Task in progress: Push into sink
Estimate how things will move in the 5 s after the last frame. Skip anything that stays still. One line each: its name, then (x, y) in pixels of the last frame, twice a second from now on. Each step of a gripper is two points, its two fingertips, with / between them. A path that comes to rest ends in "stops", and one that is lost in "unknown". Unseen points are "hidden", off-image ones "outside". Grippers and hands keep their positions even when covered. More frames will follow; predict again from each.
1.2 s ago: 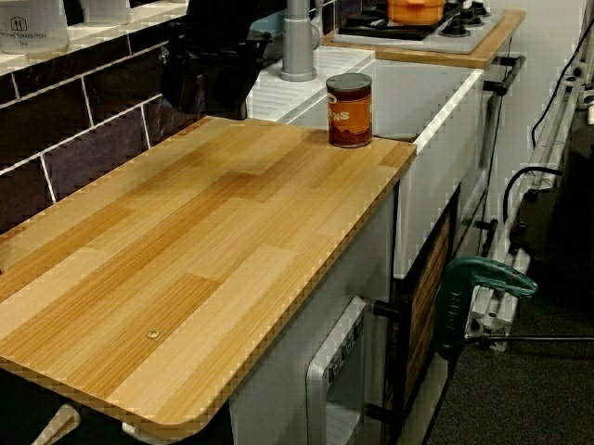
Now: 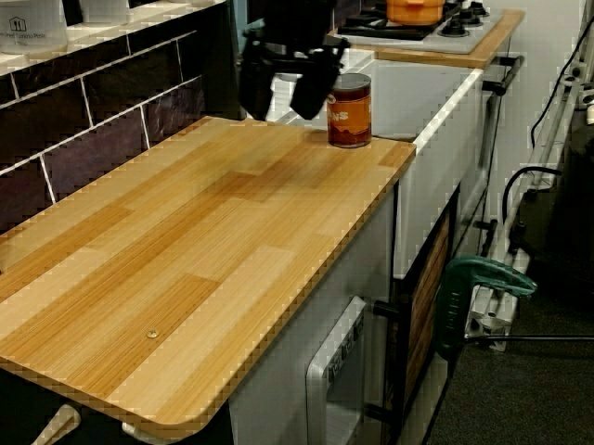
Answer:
orange can: (349, 110) (349, 110) (349, 110) (348, 110) (343, 108) (339, 106) (336, 105) hidden hidden hidden hidden
black robot gripper: (260, 119)/(303, 118) (295, 108)/(336, 109) (312, 110)/(353, 113) (321, 116)/(363, 119) (319, 119)/(362, 121) (317, 122)/(362, 123) (315, 120)/(361, 121) (312, 113)/(358, 112) (310, 109)/(355, 108) stops

